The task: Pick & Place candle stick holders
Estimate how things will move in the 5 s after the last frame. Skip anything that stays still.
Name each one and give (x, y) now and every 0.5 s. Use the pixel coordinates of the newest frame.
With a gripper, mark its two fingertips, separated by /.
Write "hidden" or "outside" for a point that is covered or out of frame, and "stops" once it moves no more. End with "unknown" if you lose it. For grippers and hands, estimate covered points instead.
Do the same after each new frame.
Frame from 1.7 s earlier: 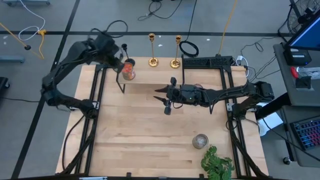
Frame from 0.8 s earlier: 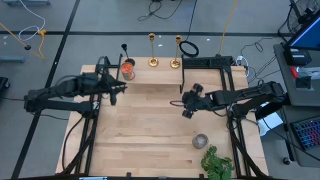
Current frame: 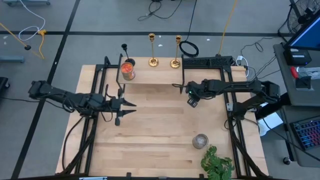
dark glass candle jar with orange top: hidden hidden (182, 109) (169, 105) (157, 86) (155, 75) (156, 74) (158, 74) stops
robot's right gripper: (194, 95)/(196, 92) (194, 94)/(194, 94) (189, 104)/(189, 104) (168, 117)/(168, 117) (158, 91)/(158, 91) (157, 77)/(157, 77) (156, 75)/(156, 74) (154, 73)/(154, 73) (163, 81)/(164, 76) (164, 83)/(167, 76) (163, 76)/(166, 69)

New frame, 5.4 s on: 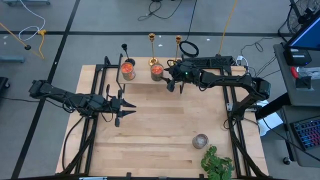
grey glass candle jar: (200, 141) (200, 141) (200, 141) (200, 141) (200, 141) (200, 141) (201, 142) (193, 141) (182, 131) (176, 101) (173, 73)
robot's right gripper: (161, 77)/(164, 69) (160, 75)/(163, 68) (157, 73)/(161, 65) (167, 107)/(167, 98) (193, 128)/(193, 119) (205, 136)/(206, 128) (204, 135)/(204, 133) (195, 134)/(195, 134) (184, 125)/(184, 125) (172, 88)/(172, 88) (179, 64)/(179, 64)

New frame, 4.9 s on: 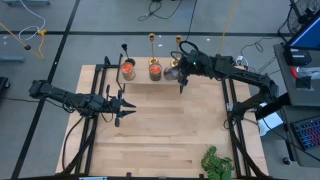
robot's left gripper: (136, 107)/(136, 111) (136, 107)/(136, 111) (136, 107)/(136, 111) (136, 107)/(136, 111) (136, 107)/(136, 111) (136, 107)/(136, 111) (136, 109)/(136, 113) (135, 107)/(134, 112) (124, 98)/(124, 103) (120, 98)/(120, 102) (122, 100)/(122, 104)
robot's right gripper: (178, 66)/(178, 66) (180, 66)/(180, 66) (180, 67)/(180, 66) (178, 65)/(179, 65) (177, 66)/(178, 65) (176, 66)/(178, 63) (177, 66)/(179, 63) (184, 82)/(185, 79) (190, 98)/(190, 96) (196, 104)/(196, 101) (197, 108)/(197, 106)

